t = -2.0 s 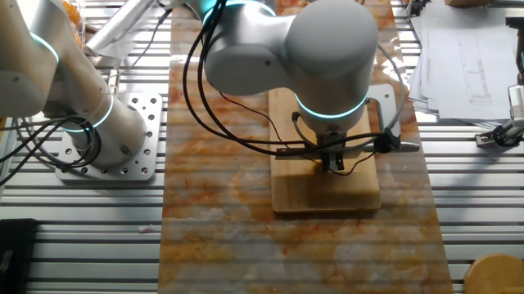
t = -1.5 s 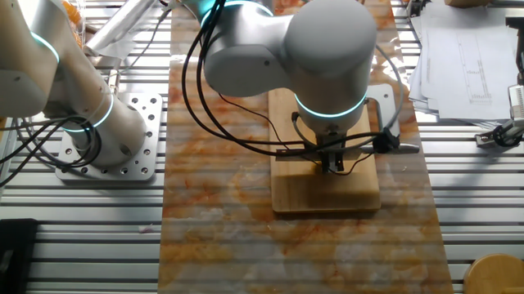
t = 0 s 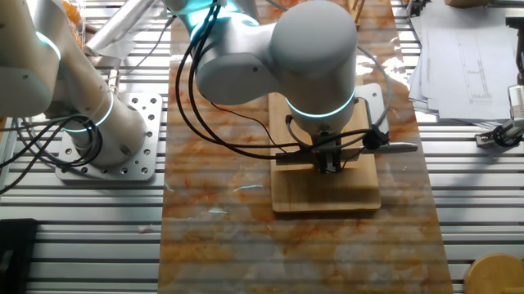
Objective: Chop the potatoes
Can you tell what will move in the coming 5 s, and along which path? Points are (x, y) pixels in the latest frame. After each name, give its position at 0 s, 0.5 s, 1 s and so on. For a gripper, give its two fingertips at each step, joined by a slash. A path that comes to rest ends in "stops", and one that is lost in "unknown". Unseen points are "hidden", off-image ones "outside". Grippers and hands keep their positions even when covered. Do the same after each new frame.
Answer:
steel kitchen knife: (342, 154) (341, 154) (341, 154) (341, 156) (342, 157) (343, 158) (345, 158) (351, 155) (359, 150) stops
yellow potato: (327, 157) hidden hidden hidden hidden hidden (329, 158) (332, 158) (337, 158) stops
gripper: (330, 160)/(330, 160) (329, 160)/(329, 160) (329, 160)/(329, 160) (330, 163)/(331, 163) (331, 163)/(331, 164) (330, 161)/(330, 162) (334, 168)/(334, 169) (337, 160)/(337, 161) (348, 157)/(348, 157) stops

